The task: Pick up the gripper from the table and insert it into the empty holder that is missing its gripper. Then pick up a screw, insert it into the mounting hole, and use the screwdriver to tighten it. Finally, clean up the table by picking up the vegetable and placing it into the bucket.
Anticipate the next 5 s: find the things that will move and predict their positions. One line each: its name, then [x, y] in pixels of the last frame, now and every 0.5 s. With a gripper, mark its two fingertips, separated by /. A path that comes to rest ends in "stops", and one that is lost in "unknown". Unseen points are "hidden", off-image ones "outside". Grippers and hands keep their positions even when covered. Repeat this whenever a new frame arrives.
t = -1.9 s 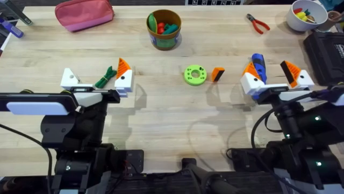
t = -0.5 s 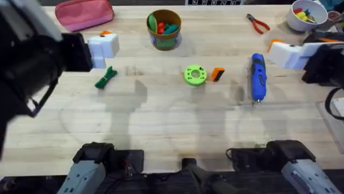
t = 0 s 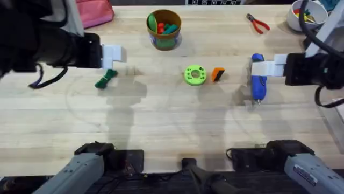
green cord bundle: [106, 78] [106, 78] [106, 78] [106, 78] [101, 74] stops
left gripper: [82, 53]/[120, 56] [86, 48]/[121, 60] [88, 47]/[115, 73] [91, 56]/[113, 81] [96, 65]/[106, 77] [94, 60]/[105, 72] [87, 38]/[105, 53] [79, 34]/[114, 47] [75, 35]/[114, 43] [74, 35]/[114, 42] [74, 42]/[116, 48]

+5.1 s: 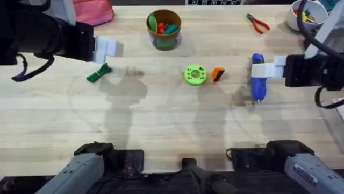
left gripper: [74, 44]/[116, 50] [56, 35]/[115, 39] [50, 24]/[125, 37] [77, 48]/[139, 57] [82, 51]/[142, 58] [104, 55]/[157, 74] [129, 65]/[172, 99] [135, 72]/[174, 107] [139, 76]/[175, 113] stops

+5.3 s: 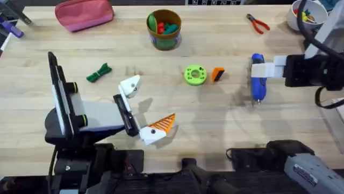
orange gripper finger with black pad: [217, 74] [217, 74] [217, 74] [217, 74] [217, 74] [217, 74] [217, 74] [218, 74] [218, 74] [219, 73] [215, 65]
right gripper: [257, 71]/[293, 71] [256, 67]/[291, 69] [244, 68]/[279, 69] [226, 71]/[258, 71] [208, 74]/[238, 73] [208, 74]/[231, 73] [210, 74]/[228, 73] [212, 74]/[226, 73] [216, 73]/[222, 73] [217, 72]/[223, 72] [214, 64]/[219, 65]

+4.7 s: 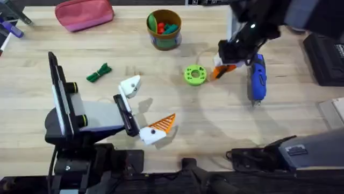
orange gripper finger with black pad: [220, 72] [212, 60] [204, 48] [192, 57] [179, 71] [167, 82] [158, 91] [154, 90] [151, 90] [149, 91] [148, 88]
right gripper: [218, 71]/[224, 71] [212, 59]/[216, 61] [205, 48]/[208, 51] [194, 55]/[197, 59] [182, 67]/[185, 71] [170, 79]/[172, 82] [162, 87]/[164, 91] [157, 86]/[160, 89] [155, 85]/[158, 89] [153, 85]/[156, 89] [152, 83]/[154, 87]

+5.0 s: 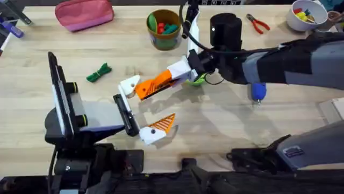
orange gripper finger with black pad: [148, 88] [146, 87] [144, 85] [142, 85] stops
right gripper: [152, 83]/[154, 87] [149, 81]/[152, 85] [147, 79]/[149, 83] [145, 79]/[147, 83] [144, 79]/[146, 83] [143, 79]/[145, 83] [142, 80]/[145, 84] [141, 80]/[144, 84] [141, 80]/[144, 84] [141, 80]/[145, 84] [147, 73]/[153, 80]

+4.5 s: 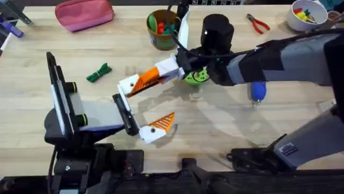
left gripper: [138, 74]/[174, 112] [145, 78]/[175, 112] [153, 81]/[175, 113] [160, 84]/[175, 113] stops
right gripper: [141, 80]/[145, 84] [147, 73]/[153, 80] [153, 65]/[161, 75] [159, 58]/[169, 71] [170, 61]/[185, 64] [182, 64]/[201, 58] [191, 67]/[214, 55] [190, 70]/[210, 61] [191, 72]/[210, 64] [191, 73]/[207, 66] [192, 73]/[205, 67]

